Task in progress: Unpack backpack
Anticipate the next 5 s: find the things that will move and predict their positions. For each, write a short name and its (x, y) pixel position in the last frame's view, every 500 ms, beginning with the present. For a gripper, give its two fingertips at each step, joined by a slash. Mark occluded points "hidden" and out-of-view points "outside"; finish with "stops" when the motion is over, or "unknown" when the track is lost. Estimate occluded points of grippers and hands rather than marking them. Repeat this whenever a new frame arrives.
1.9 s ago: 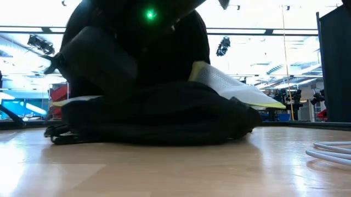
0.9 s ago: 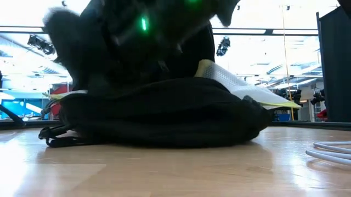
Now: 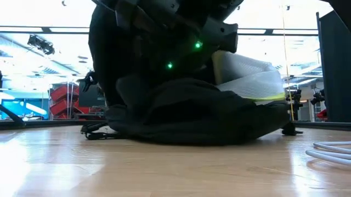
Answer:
black backpack: (173, 78) (167, 78) (162, 78) (162, 76) (166, 74) (164, 75) (159, 77) (155, 77) (151, 77) (140, 78) (127, 79)
white mesh pouch with yellow trim: (222, 85) (217, 84) (212, 84) (204, 86) (195, 91) (192, 93) (191, 95) (185, 96) (179, 97) (168, 97) (156, 96)
right gripper: (140, 112)/(151, 112) (135, 102)/(148, 103) (129, 91)/(144, 93) (129, 98)/(144, 100) (133, 118)/(144, 118) (139, 91)/(150, 92) (150, 58)/(161, 60) (147, 73)/(157, 75) (144, 87)/(154, 89) (187, 84)/(195, 86) (242, 76)/(246, 78)

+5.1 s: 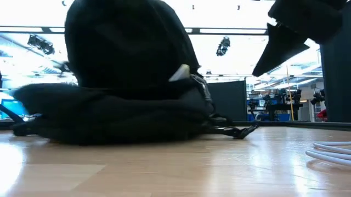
black backpack: (124, 79) (93, 76) (100, 81) (104, 81) (104, 80) (103, 80) (103, 80) (103, 81) (103, 81) (104, 81) (116, 81)
white mesh pouch with yellow trim: (154, 96) (115, 85) (126, 99) (134, 100) (133, 102) (133, 102) (133, 102) (135, 104) (136, 105) (136, 105) hidden
smartphone: (200, 130) (200, 130) (200, 130) (200, 130) (206, 130) (236, 131) (251, 131) (253, 131) (253, 132) (251, 130) (215, 102)
left gripper: (107, 10)/(110, 7) outside (95, 11)/(99, 8) (102, 16)/(106, 12) (103, 19)/(107, 15) (102, 19)/(106, 15) (102, 20)/(106, 16) (102, 23)/(106, 19) (102, 26)/(106, 22) (102, 26)/(106, 22) outside
right gripper: (253, 74)/(257, 77) (218, 100)/(223, 102) (214, 101)/(217, 103) (194, 102)/(207, 104) (189, 122)/(209, 122) (206, 124)/(220, 124) (221, 120)/(234, 120) (231, 121)/(248, 121) (233, 129)/(252, 126) (230, 132)/(249, 128) (194, 93)/(213, 94)

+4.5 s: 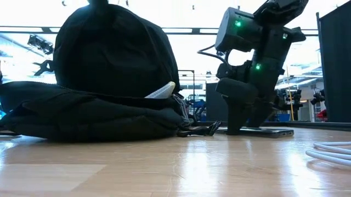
black backpack: (103, 82) (115, 81) (127, 80) (130, 78) (125, 78) (121, 78) (118, 77) (116, 77) stops
white mesh pouch with yellow trim: (136, 105) hidden hidden (154, 107) (151, 106) (149, 106) stops
smartphone: (254, 132) (217, 104) (181, 76) (163, 80) hidden hidden hidden hidden hidden hidden hidden
white charging cable: (333, 153) (333, 153) (333, 153) (333, 153) (333, 153) (333, 153) (333, 153) (333, 153) (333, 153) (317, 149) (276, 140)
right gripper: (232, 135)/(251, 130) (197, 96)/(215, 97) (161, 56)/(179, 64) (147, 65)/(161, 72) (144, 84)/(158, 91) (174, 92)/(192, 98) (237, 105)/(258, 107) (300, 118)/(325, 117) (332, 141)/(348, 139) (326, 152)/(334, 151) (278, 140)/(284, 140)

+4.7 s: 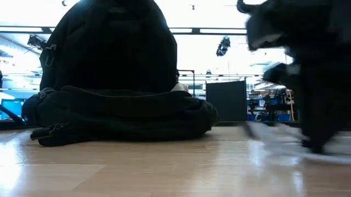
black backpack: (115, 77) (113, 77) (112, 77) (110, 77) stops
white charging cable: (304, 146) (251, 135) (197, 125) (164, 121) (162, 127) (162, 129) (162, 129) (162, 129) (160, 129) (132, 100) (99, 52)
right gripper: (315, 153)/(321, 152) (245, 130)/(252, 130) (176, 107)/(183, 108) (149, 87)/(155, 88) (184, 70)/(190, 73) (201, 82)/(203, 83) (205, 112)/(202, 109) (208, 138)/(201, 132) (207, 143)/(202, 140) (183, 98)/(182, 98) (142, 26)/(146, 29)

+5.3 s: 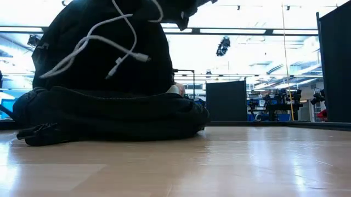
black backpack: (108, 77) (107, 77) (107, 77) (107, 77) (107, 77) (110, 77) (112, 73) (126, 63) (147, 56) (153, 66) (162, 77)
white mesh pouch with yellow trim: (141, 106) (141, 106) (141, 106) (141, 106) (141, 106) (144, 106) hidden hidden hidden hidden (194, 90)
left gripper: outside outside outside outside outside outside outside outside outside (101, 25)/(106, 21) (104, 17)/(109, 14)
right gripper: (132, 16)/(136, 19) (137, 72)/(144, 74) (152, 87)/(159, 89) (171, 74)/(180, 77) (185, 103)/(196, 105) (191, 111)/(197, 112) (183, 86)/(189, 88) (183, 40)/(189, 43) (203, 14)/(210, 17) (223, 37)/(230, 40) (255, 65)/(268, 68)

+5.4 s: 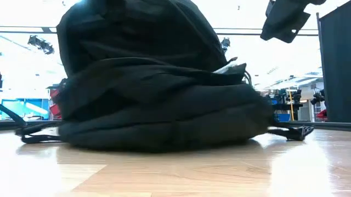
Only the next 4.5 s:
black backpack: (155, 80) (151, 81) (147, 82) (144, 82) (129, 85) (117, 84) (114, 81) (114, 82) (114, 84) (114, 87)
white mesh pouch with yellow trim: (192, 93) hidden (188, 97) (186, 96) (166, 89) hidden hidden hidden hidden hidden
left gripper: (108, 16)/(112, 13) (112, 11)/(117, 7) (116, 7)/(121, 4) (121, 7)/(126, 3) outside outside outside outside outside outside
right gripper: (262, 38)/(289, 43) (249, 81)/(261, 83) (243, 93)/(248, 95) (240, 85)/(245, 87) (224, 57)/(231, 63) (205, 33)/(216, 42) (197, 19)/(211, 34) (204, 24)/(213, 36) (208, 23)/(216, 33) (209, 26)/(216, 32)

